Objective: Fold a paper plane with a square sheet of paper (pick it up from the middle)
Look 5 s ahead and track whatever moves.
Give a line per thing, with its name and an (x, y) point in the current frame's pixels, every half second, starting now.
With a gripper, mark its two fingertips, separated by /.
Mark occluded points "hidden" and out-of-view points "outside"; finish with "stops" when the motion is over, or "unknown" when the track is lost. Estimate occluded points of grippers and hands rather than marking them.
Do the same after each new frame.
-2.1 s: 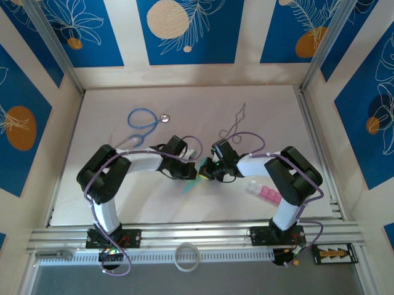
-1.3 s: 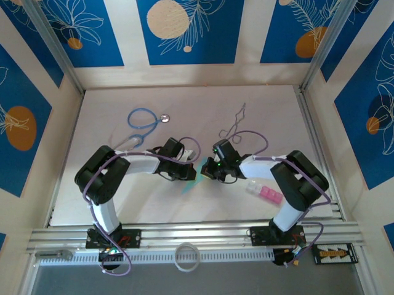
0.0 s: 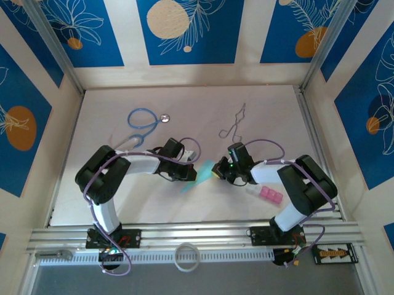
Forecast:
robot's right gripper: (214, 171)/(214, 171) (223, 168)/(224, 169) (216, 167)/(217, 168) (227, 164)/(228, 164) (215, 166)/(215, 167) (227, 166)/(227, 166) (206, 169)/(207, 170) (205, 174)/(205, 174) (204, 173)/(204, 173) (212, 167)/(213, 167) (219, 161)/(221, 162)

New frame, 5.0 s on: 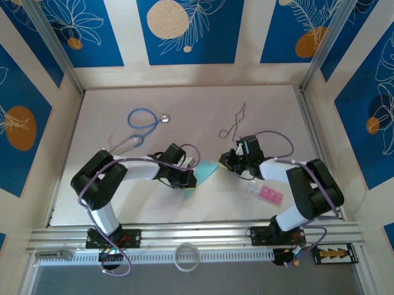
light blue paper plane: (201, 175) (198, 175) (197, 175) (198, 175) (198, 176) (199, 176) (195, 167) (193, 166) (195, 171) stops
robot's left gripper: (196, 187)/(196, 187) (183, 176)/(186, 176) (185, 181)/(189, 180) (187, 182)/(190, 181) (188, 183)/(191, 183) (190, 183)/(191, 183) (188, 174)/(188, 174) (186, 174)/(186, 174) (184, 174)/(187, 174) (188, 172)/(191, 172) (187, 173)/(192, 173)
robot's right gripper: (219, 161)/(221, 162) (211, 171)/(214, 173) (209, 178)/(211, 180) (208, 178)/(211, 180) (207, 178)/(210, 180) (207, 178)/(210, 180) (200, 173)/(206, 176) (193, 168)/(200, 172) (200, 176)/(200, 176) stops

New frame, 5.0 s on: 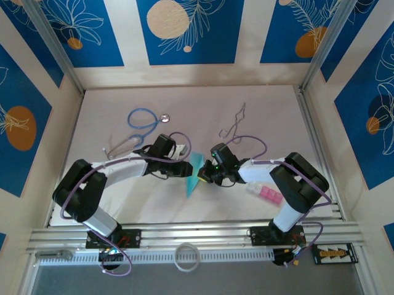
light blue paper plane: (195, 171) (195, 171) (195, 171) (195, 171) (195, 171) (195, 171) (195, 171) (195, 170) (182, 167) stops
robot's left gripper: (187, 174)/(192, 173) (187, 174)/(194, 174) (188, 176)/(195, 177) (189, 178)/(195, 178) (188, 182)/(193, 183) (189, 182)/(193, 183) (191, 181)/(194, 182) (191, 181)/(191, 181) (177, 177)/(177, 177) stops
robot's right gripper: (199, 176)/(199, 176) (199, 176)/(199, 176) (199, 176)/(199, 176) (199, 176)/(199, 176) (199, 176)/(199, 176) (199, 176)/(199, 176) (199, 175)/(199, 176) (199, 175)/(200, 176) (207, 174)/(212, 178) stops

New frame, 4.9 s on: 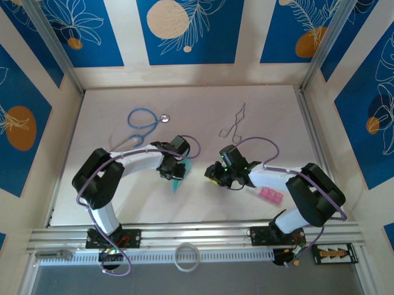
robot's left gripper: (176, 177)/(179, 178) (176, 177)/(181, 178) (176, 176)/(185, 177) (177, 175)/(187, 176) (176, 173)/(187, 174) (175, 169)/(187, 169) (153, 151)/(173, 151) (118, 147)/(142, 146) (107, 153)/(130, 151) (107, 149)/(130, 147) (117, 140)/(139, 142)
robot's right gripper: (207, 175)/(211, 178) (207, 175)/(211, 178) (212, 176)/(216, 180) (221, 174)/(226, 178) (220, 175)/(225, 179) (220, 175)/(225, 179) (231, 150)/(241, 153) (254, 143)/(267, 143) (255, 137)/(266, 137) (247, 141)/(266, 139) (250, 137)/(270, 137)

